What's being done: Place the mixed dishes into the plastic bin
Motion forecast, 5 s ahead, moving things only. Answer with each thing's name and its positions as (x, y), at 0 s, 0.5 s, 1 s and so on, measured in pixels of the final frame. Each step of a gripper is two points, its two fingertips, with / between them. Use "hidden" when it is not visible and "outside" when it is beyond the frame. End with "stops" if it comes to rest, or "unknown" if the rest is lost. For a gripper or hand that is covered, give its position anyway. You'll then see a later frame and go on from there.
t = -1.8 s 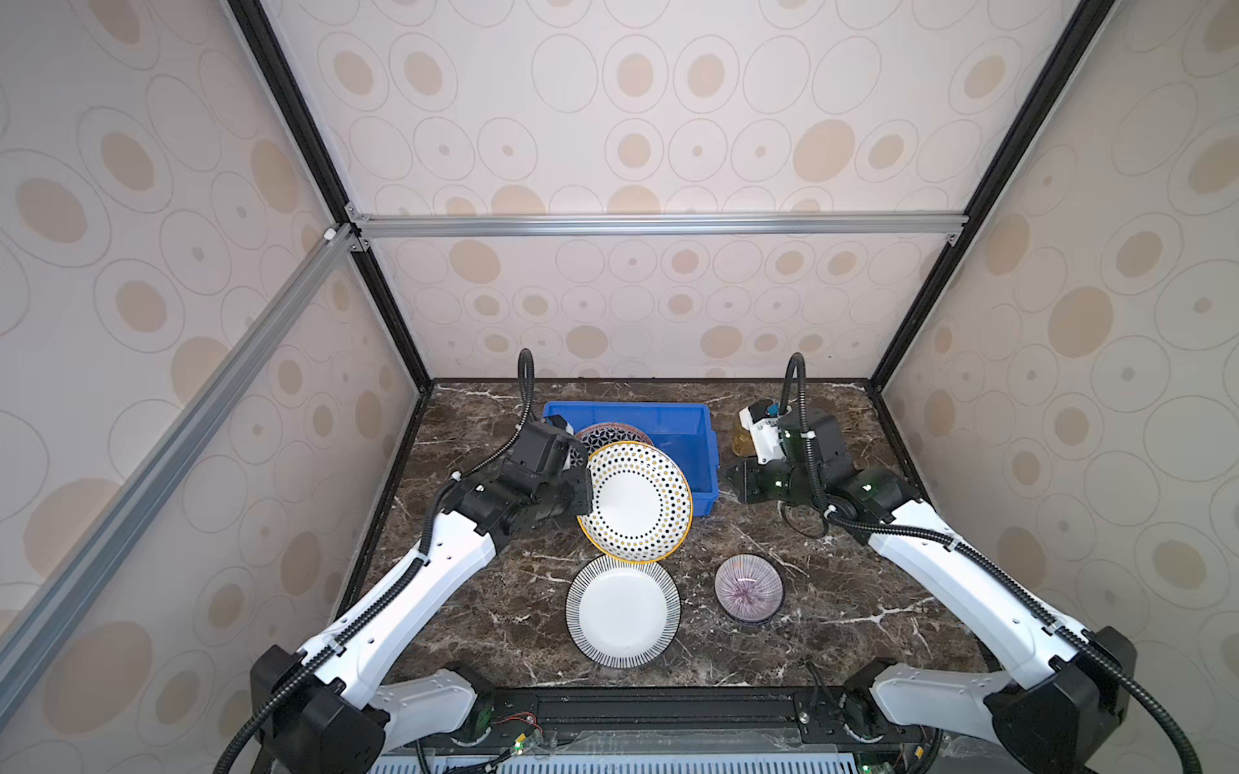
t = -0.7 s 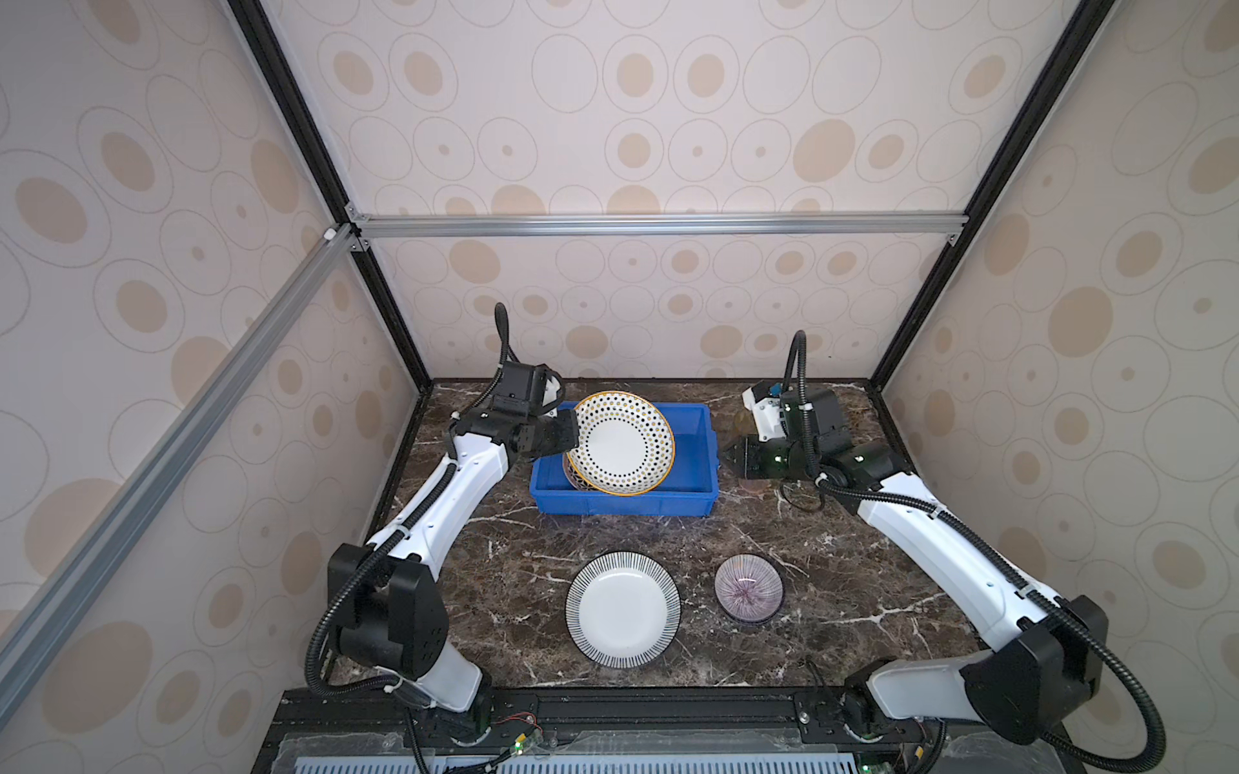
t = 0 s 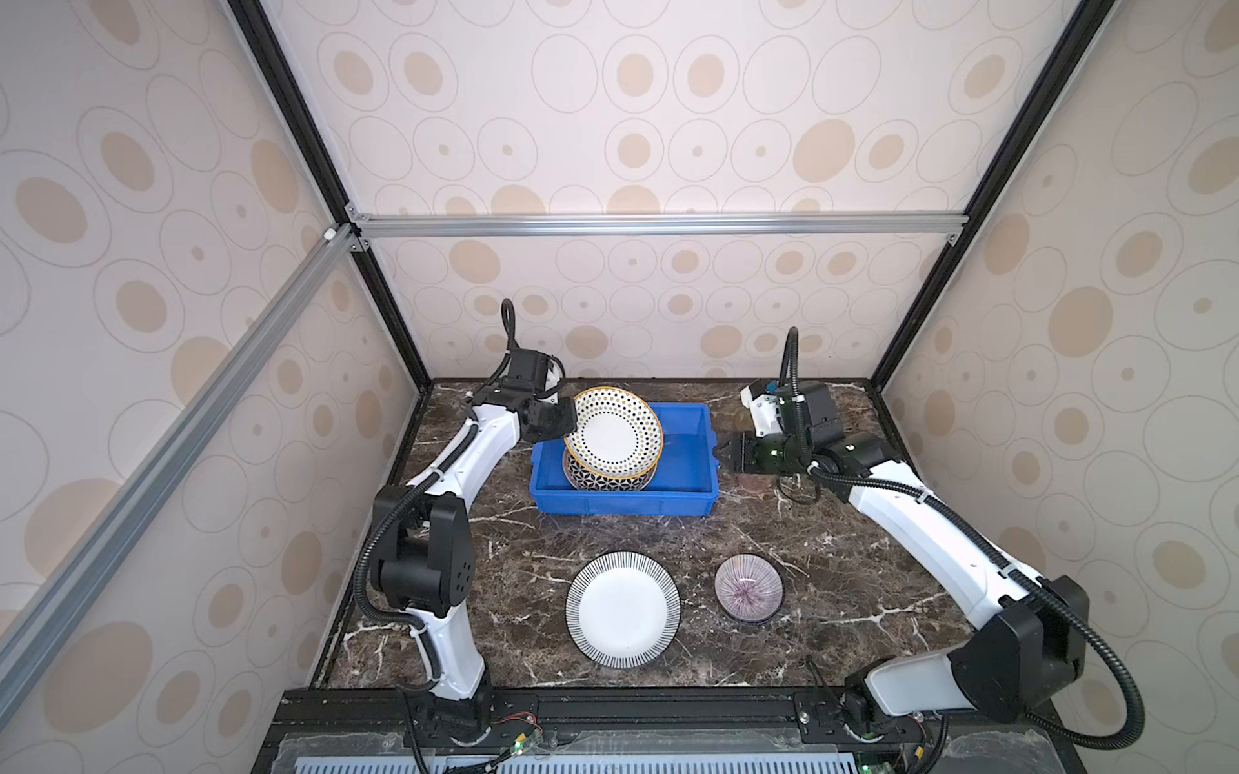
dotted plate with yellow rim: (614, 433) (614, 435) (614, 445) (612, 451) stops
robot's left gripper: (570, 422)/(571, 422) (573, 425)/(574, 425) (574, 434)/(575, 433) (573, 441)/(574, 440) (574, 444)/(575, 444) (574, 446)/(575, 446) (573, 449)/(574, 449) (566, 450)/(567, 450) stops
robot's right gripper: (715, 451)/(731, 451) (711, 449)/(727, 450) (708, 450)/(724, 451) (705, 452)/(721, 453) (703, 454)/(718, 455) (700, 453)/(715, 455) (698, 454)/(713, 456) (696, 456)/(711, 458) (693, 458)/(709, 460) (690, 460)/(706, 462) (686, 466)/(701, 467)

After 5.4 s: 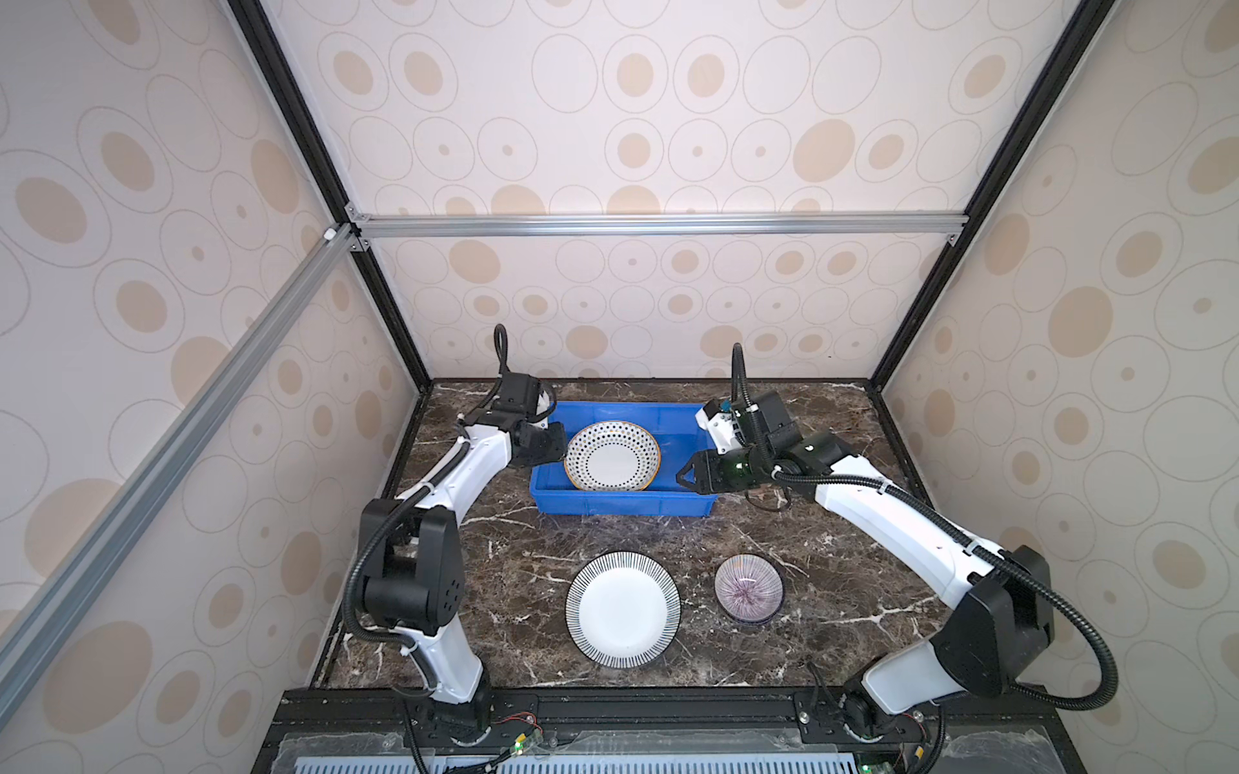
robot's left gripper: (556, 452)/(568, 448) (548, 471)/(563, 467) (539, 515)/(554, 512) (539, 551)/(555, 547) (550, 583)/(566, 579) (555, 601)/(571, 596) (559, 610)/(575, 605) (563, 614)/(580, 607) (568, 616)/(584, 609) stops
robot's right gripper: (678, 479)/(694, 478) (671, 503)/(687, 499) (668, 535)/(684, 530) (666, 544)/(683, 539) (666, 556)/(683, 551) (662, 576)/(679, 570) (667, 583)/(680, 579) (672, 585)/(675, 584) stops

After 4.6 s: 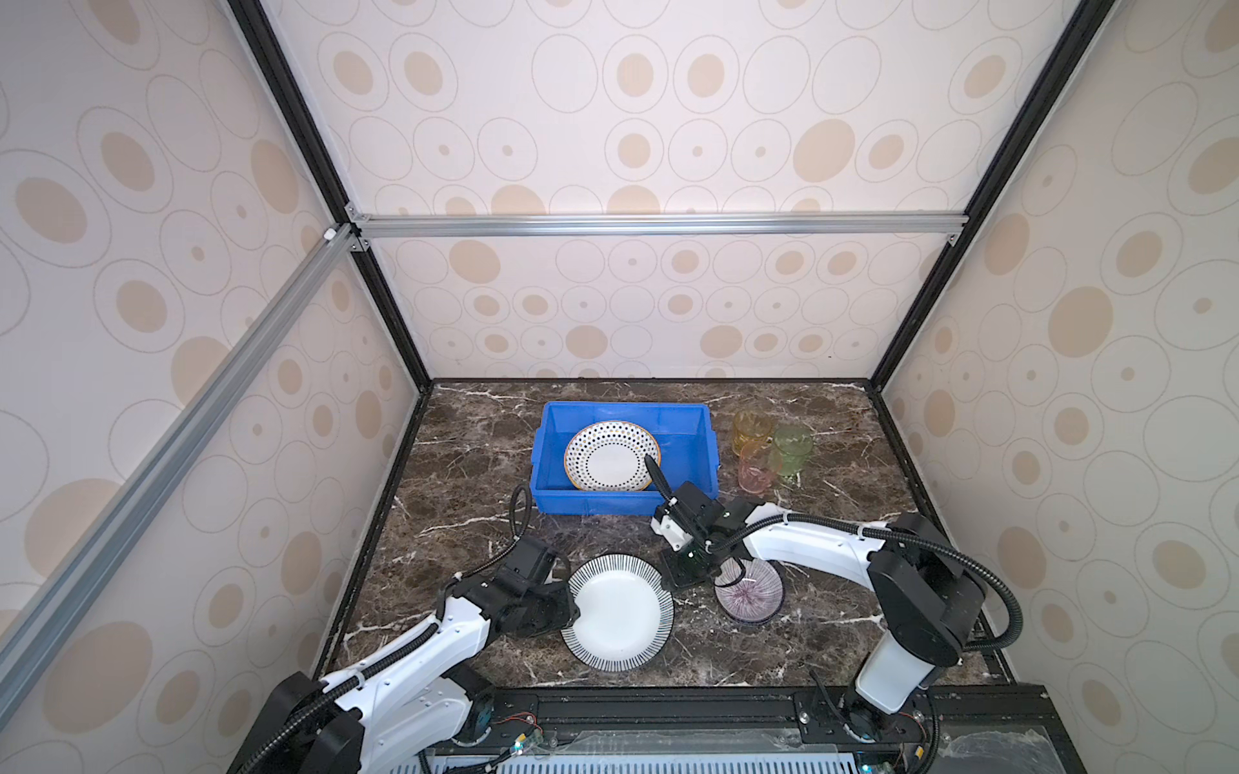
white plate with striped rim: (618, 611) (620, 607) (621, 603) (615, 599) (611, 590) (619, 580) (630, 555) (638, 540) (647, 524) (653, 498) (646, 460)
robot's left gripper: (571, 618)/(581, 613) (575, 614)/(579, 612) (575, 604)/(578, 603) (569, 600)/(571, 599) (564, 588)/(566, 588) (572, 580)/(574, 580) (584, 547)/(586, 546) (589, 538)/(591, 538) (599, 516)/(601, 515) (608, 489)/(611, 488) (602, 453)/(604, 452)
robot's right gripper: (663, 586)/(666, 586) (664, 584)/(669, 583) (658, 577)/(669, 574) (657, 553)/(671, 548) (669, 540)/(684, 534) (690, 522)/(708, 515) (714, 507)/(734, 501) (730, 489)/(749, 486) (736, 481)/(755, 480) (736, 476)/(755, 476) (730, 468)/(749, 469)

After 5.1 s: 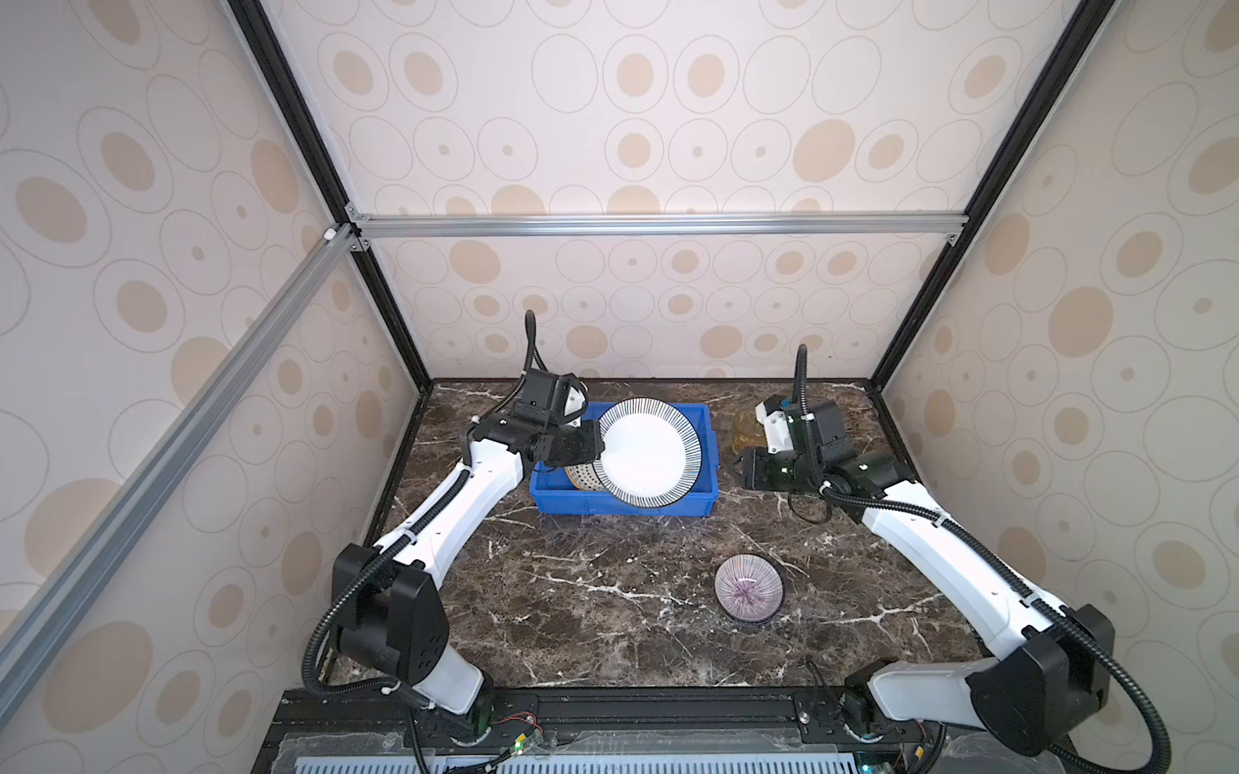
white plate with striped rim: (645, 453) (636, 444) (627, 435) (619, 433) (619, 435) (619, 443) (616, 446) stops
robot's left gripper: (600, 445)/(602, 444) (585, 434)/(587, 433) (585, 431)/(587, 430) (580, 429)/(581, 428) (580, 432)/(582, 431) (580, 441)/(581, 440) (578, 443)/(579, 442) (571, 446)/(572, 446) stops

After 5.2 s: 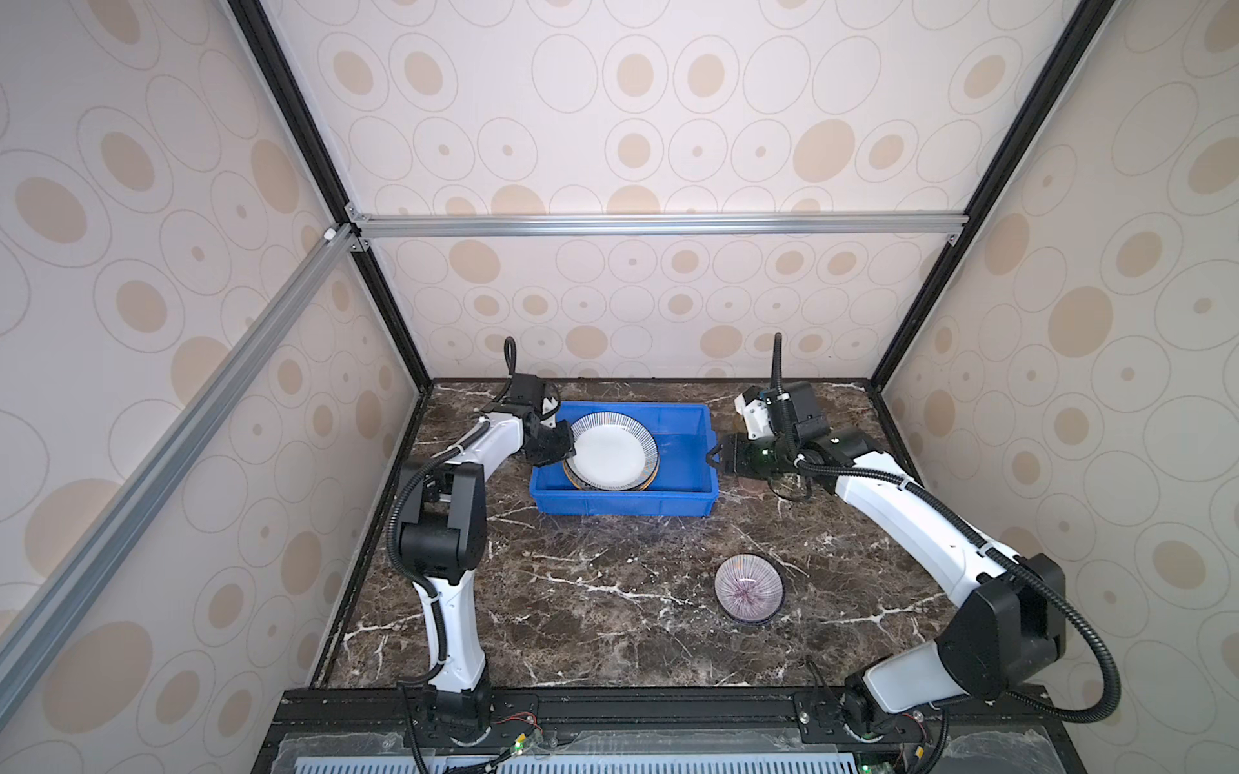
robot's left gripper: (571, 452)/(574, 451) (569, 452)/(572, 451) (567, 453)/(571, 451) (566, 455)/(570, 453) (562, 457)/(568, 455) (556, 455)/(563, 453) (548, 452)/(556, 450) (556, 470)/(567, 467) (581, 507)/(593, 505) (597, 533)/(609, 532) (629, 550)/(641, 549)
robot's right gripper: (708, 458)/(726, 461) (707, 458)/(726, 461) (707, 460)/(726, 463) (707, 465)/(726, 468) (707, 472)/(726, 475) (711, 475)/(731, 478) (723, 489)/(744, 491) (739, 515)/(761, 516) (752, 544)/(774, 544) (763, 563)/(786, 562) (768, 570)/(791, 569)

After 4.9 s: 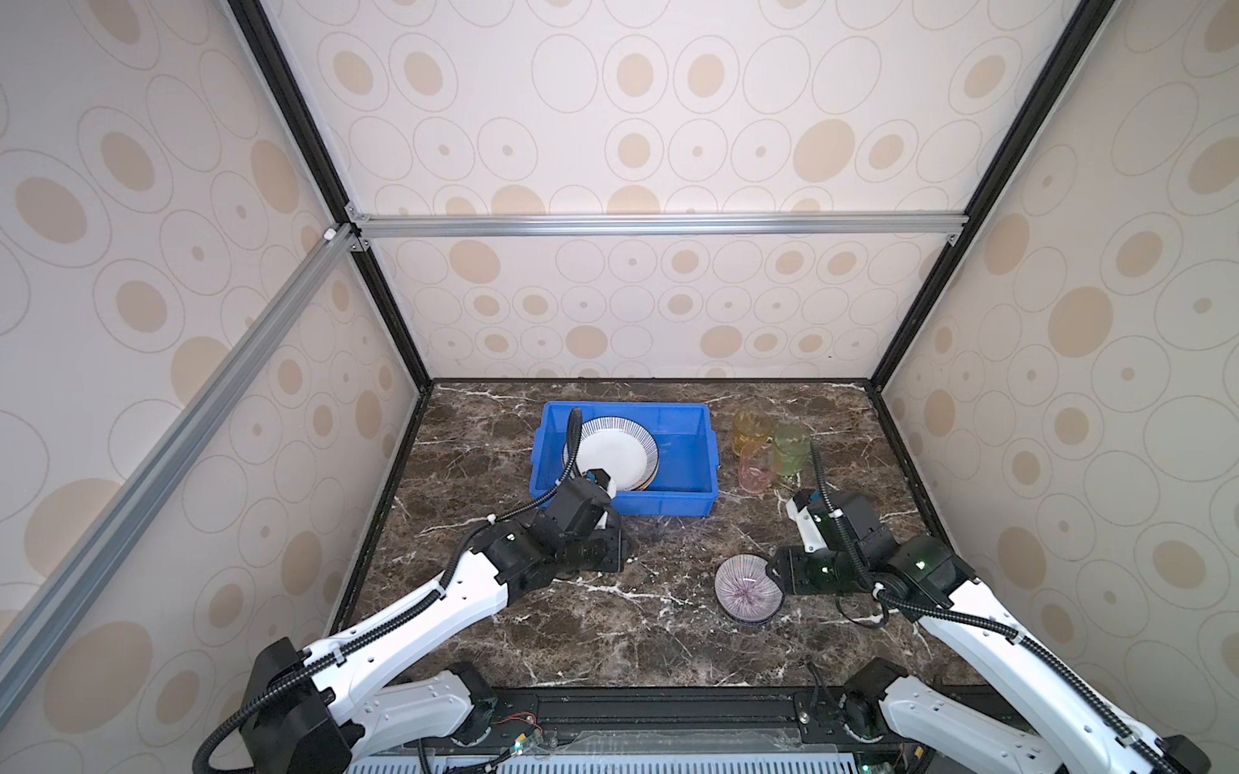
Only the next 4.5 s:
purple patterned bowl: (747, 586) (747, 586) (747, 586) (747, 586) (748, 587) (749, 588) (749, 588) (748, 587) (742, 579) (730, 561)
robot's left gripper: (622, 546)/(634, 545) (663, 557)/(675, 558) (695, 556)/(708, 558) (714, 570)/(729, 573) (722, 575)/(737, 579) (721, 576)/(730, 578) (723, 577)/(726, 578) (723, 573)/(724, 574) (719, 568)/(720, 569) (704, 549)/(705, 549)

